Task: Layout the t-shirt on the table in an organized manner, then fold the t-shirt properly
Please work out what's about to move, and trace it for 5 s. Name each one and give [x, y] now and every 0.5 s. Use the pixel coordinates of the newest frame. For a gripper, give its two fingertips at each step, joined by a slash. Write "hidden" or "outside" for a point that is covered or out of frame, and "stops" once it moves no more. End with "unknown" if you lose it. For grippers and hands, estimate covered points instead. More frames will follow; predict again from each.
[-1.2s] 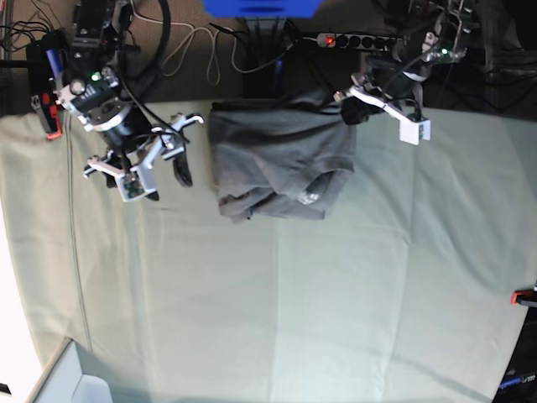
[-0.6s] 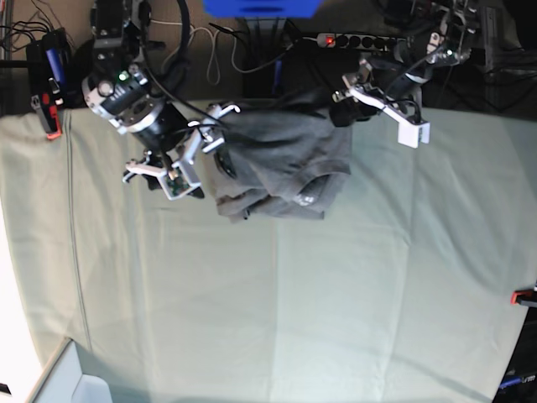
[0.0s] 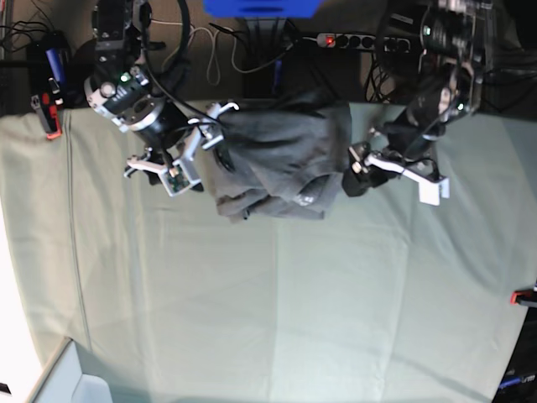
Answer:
grey t-shirt: [281, 157] [281, 157] [282, 157] [289, 157] [290, 158] [284, 160] [283, 159] [273, 159] [271, 159] [268, 160] [251, 168]
robot's left gripper: [378, 178]/[350, 190] [341, 184]/[321, 192] [344, 195]/[341, 196] [371, 171]/[369, 172] [369, 184]/[366, 186] [356, 189]/[340, 196] [370, 145]/[339, 158] [392, 150]/[363, 166] [362, 153]/[332, 167] [318, 160]/[286, 169] [287, 191]/[281, 189]
robot's right gripper: [232, 169]/[205, 184] [228, 167]/[202, 183] [228, 167]/[202, 183] [251, 182]/[226, 199] [259, 171]/[237, 187] [247, 158]/[224, 174] [258, 159]/[234, 175] [218, 167]/[194, 178] [208, 180]/[182, 193] [205, 184]/[178, 198] [177, 192]/[149, 204]

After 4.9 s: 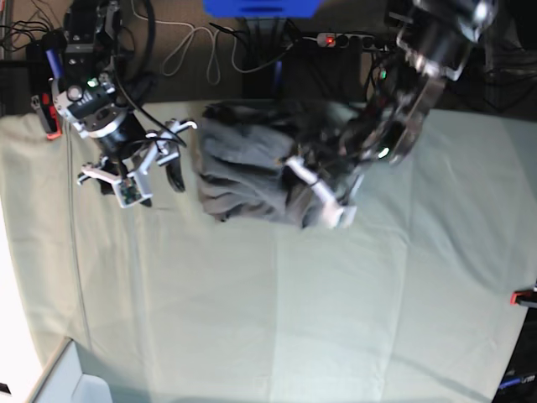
grey t-shirt: [264, 163] [200, 186] [204, 191] [208, 195] [210, 196] [210, 196] [210, 196] [210, 196] [210, 196] [225, 191] [233, 188]
robot's left gripper: [298, 175]/[292, 175] [210, 232]/[206, 226] [210, 271]/[187, 237] [392, 268]/[353, 259] [493, 107]/[462, 121] [489, 24]/[467, 45] [451, 37]/[427, 57] [411, 57]/[389, 67] [442, 32]/[421, 42] [466, 21]/[446, 32] [439, 21]/[430, 28]
robot's right gripper: [183, 188]/[155, 201] [159, 192]/[131, 202] [149, 184]/[121, 194] [130, 179]/[104, 184] [149, 176]/[126, 183] [208, 121]/[185, 135] [192, 130]/[166, 141] [141, 165]/[115, 172] [131, 184]/[117, 186] [209, 137]/[194, 144] [138, 106]/[126, 108]

